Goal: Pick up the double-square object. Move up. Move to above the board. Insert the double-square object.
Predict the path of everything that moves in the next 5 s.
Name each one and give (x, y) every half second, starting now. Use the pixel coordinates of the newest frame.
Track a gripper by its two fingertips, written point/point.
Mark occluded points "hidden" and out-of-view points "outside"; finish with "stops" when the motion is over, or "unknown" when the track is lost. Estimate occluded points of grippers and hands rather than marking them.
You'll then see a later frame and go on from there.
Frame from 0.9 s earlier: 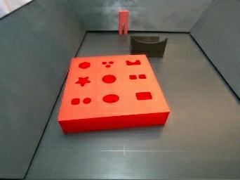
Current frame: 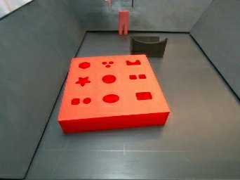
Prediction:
red double-square peg: (123, 22) (123, 22) (123, 22) (121, 23) (120, 23) (120, 21) (121, 13) (125, 4) (129, 0) hidden hidden
gripper: (133, 8)/(112, 9) (134, 5)/(115, 7) (130, 13)/(112, 15) (126, 25)/(118, 26) (124, 25)/(117, 26) (124, 24)/(117, 25) (125, 14)/(117, 14) (129, 5)/(121, 6) outside outside outside

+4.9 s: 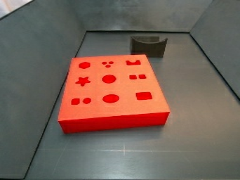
red double-square peg: hidden hidden hidden hidden hidden hidden (136, 0) (140, 21) (143, 42) (143, 53) (141, 58)
gripper: outside outside outside outside outside outside outside (149, 30)/(132, 29) (148, 51)/(133, 51) (150, 58)/(135, 59) (149, 63)/(134, 64)

